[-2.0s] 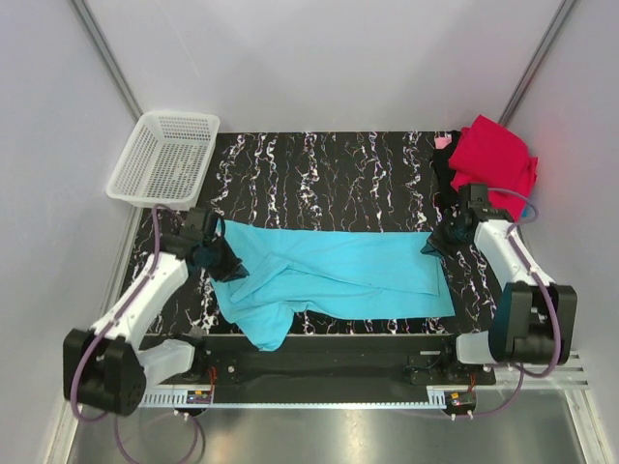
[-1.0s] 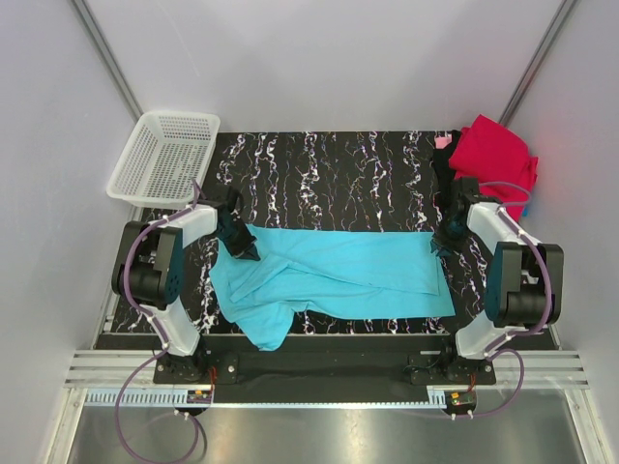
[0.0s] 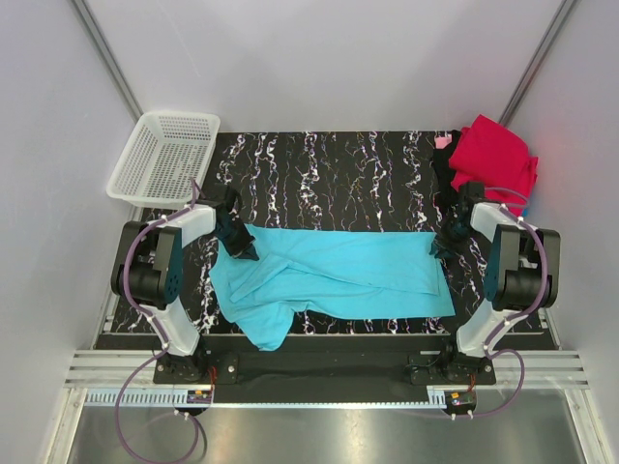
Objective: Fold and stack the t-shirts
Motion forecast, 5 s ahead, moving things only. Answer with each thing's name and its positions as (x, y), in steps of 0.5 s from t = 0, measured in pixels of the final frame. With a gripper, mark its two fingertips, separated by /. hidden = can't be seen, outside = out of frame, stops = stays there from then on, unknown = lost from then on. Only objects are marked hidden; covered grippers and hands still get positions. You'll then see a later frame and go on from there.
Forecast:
turquoise t-shirt: (320, 276) (320, 276) (324, 269) (323, 268) (322, 265) (321, 254) (319, 230) stops
robot's left gripper: (257, 257)/(257, 257) (257, 257)/(257, 257) (260, 252)/(260, 252) (261, 249)/(261, 249) (263, 243)/(263, 243) (262, 233)/(262, 233) (260, 206)/(260, 206) (248, 203)/(251, 201) (253, 251)/(256, 249) stops
robot's right gripper: (432, 253)/(436, 255) (437, 253)/(437, 253) (442, 238)/(442, 238) (438, 238)/(444, 241) (415, 231)/(419, 234) (409, 226)/(414, 230) (408, 196)/(414, 200) (414, 193)/(423, 199) (410, 242)/(418, 248) (418, 237)/(426, 243) (420, 242)/(427, 247)

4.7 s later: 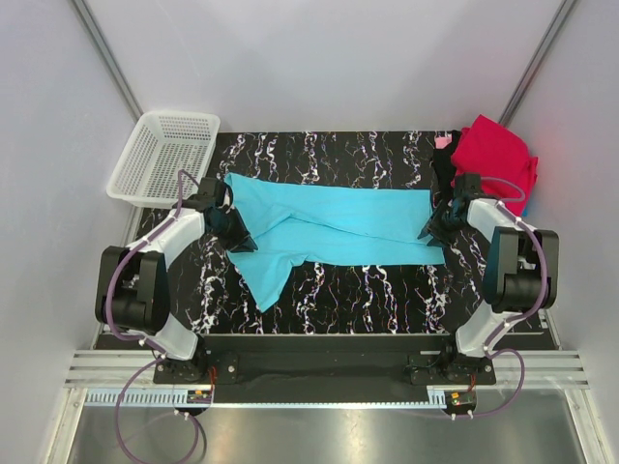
turquoise t-shirt: (318, 227) (318, 227) (318, 227) (319, 232) (321, 236) (322, 238) (322, 238) (322, 240) (321, 248) (319, 256) (315, 262)
robot's left gripper: (253, 249)/(256, 247) (253, 251)/(256, 250) (260, 266)/(262, 265) (240, 280)/(243, 279) (240, 294)/(243, 293) (253, 267)/(257, 265) (268, 257)/(272, 256) (267, 263)/(270, 261) (262, 275)/(265, 273) (262, 285)/(263, 285) (241, 282)/(245, 280)
robot's right gripper: (420, 237)/(428, 243) (420, 241)/(428, 247) (419, 242)/(426, 247) (418, 250)/(426, 257) (421, 269)/(429, 275) (422, 262)/(431, 269) (414, 256)/(425, 264) (403, 269)/(413, 276) (411, 275)/(423, 282) (426, 279)/(437, 285) (428, 270)/(440, 277)

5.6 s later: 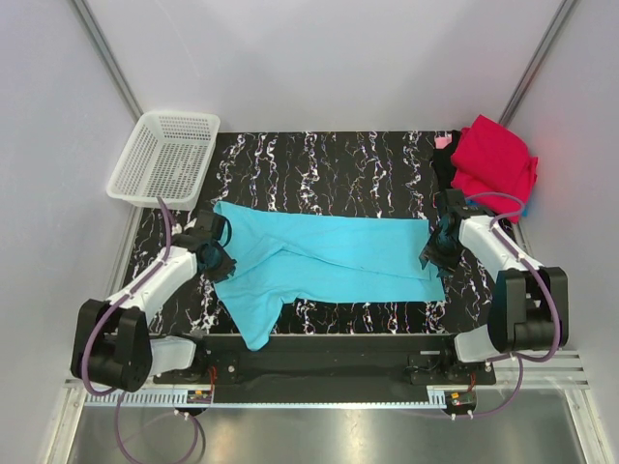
robot's left gripper: (227, 276)/(231, 273) (225, 282)/(229, 279) (221, 282)/(230, 276) (222, 274)/(230, 269) (226, 273)/(234, 269) (228, 264)/(234, 259) (229, 265)/(235, 261) (234, 263)/(238, 261) (230, 259)/(238, 254) (228, 263)/(236, 258) (221, 273)/(230, 268)
robot's right gripper: (425, 268)/(437, 274) (423, 267)/(436, 274) (422, 268)/(435, 275) (420, 270)/(433, 276) (418, 271)/(431, 277) (415, 274)/(428, 280) (413, 275)/(426, 280) stops

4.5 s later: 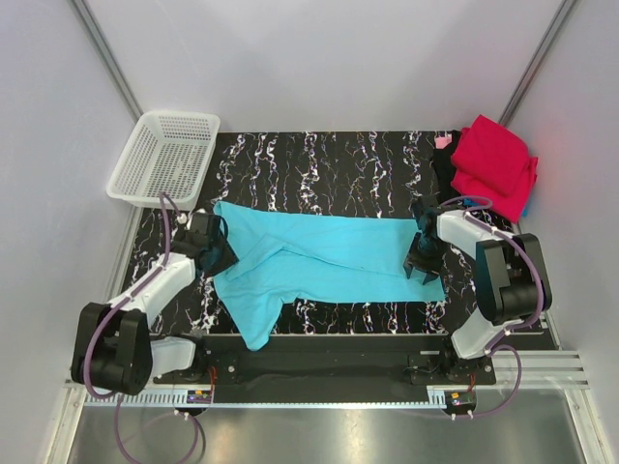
robot's left gripper: (227, 265)/(235, 260) (221, 275)/(230, 270) (226, 275)/(232, 271) (226, 277)/(235, 272) (226, 278)/(232, 275) (228, 275)/(228, 275) (228, 267)/(228, 267) (228, 257)/(228, 257) stops
robot's right gripper: (410, 277)/(423, 282) (409, 276)/(423, 281) (409, 276)/(423, 281) (409, 276)/(423, 281) (410, 277)/(423, 281) (410, 276)/(423, 282) (411, 276)/(424, 281) (420, 265)/(435, 271) (422, 273)/(432, 279) (421, 275)/(426, 279) (429, 269)/(429, 269)

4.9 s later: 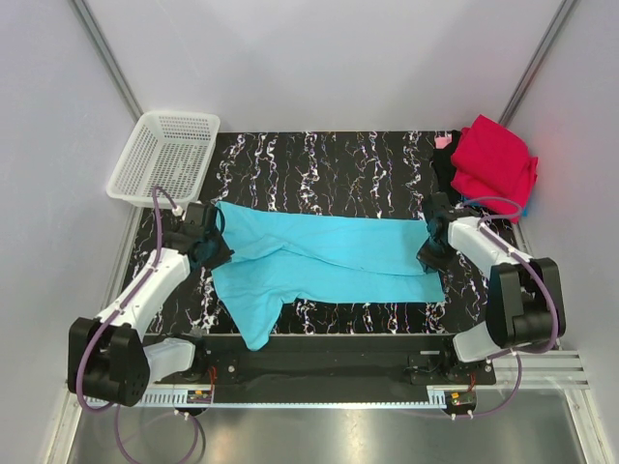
turquoise t-shirt: (315, 262) (317, 253) (318, 245) (318, 241) (317, 248) (316, 255) stops
robot's left gripper: (229, 259)/(229, 259) (227, 233)/(227, 233) (222, 192)/(222, 192) (227, 155)/(227, 155) (221, 183)/(221, 183) (219, 200)/(219, 200) (223, 222)/(223, 222) (224, 234)/(224, 234) (222, 248)/(223, 247) (212, 259)/(237, 250) (236, 226)/(250, 221)
robot's right gripper: (428, 271)/(428, 271) (430, 245)/(430, 245) (433, 203)/(433, 203) (425, 162)/(425, 162) (422, 198)/(422, 198) (431, 203)/(431, 203) (429, 227)/(429, 227) (422, 236)/(436, 243) (420, 231)/(436, 241) (416, 232)/(432, 241) (405, 231)/(421, 240)

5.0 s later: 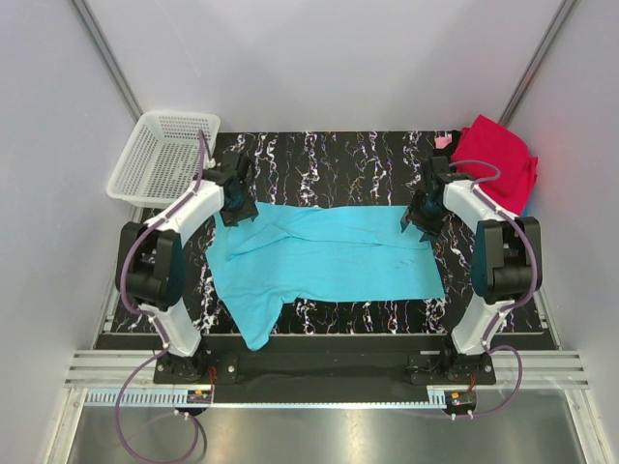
turquoise t-shirt: (316, 257) (322, 257) (328, 256) (334, 256) stops
robot's left gripper: (237, 224)/(251, 219) (240, 209)/(255, 204) (237, 213)/(255, 208) (248, 211)/(258, 207) (252, 202)/(258, 199) (250, 211)/(255, 208) (251, 208)/(255, 206) (253, 205)/(257, 203) stops
robot's right gripper: (404, 231)/(420, 240) (380, 223)/(394, 231) (395, 226)/(411, 232) (402, 228)/(420, 233) stops

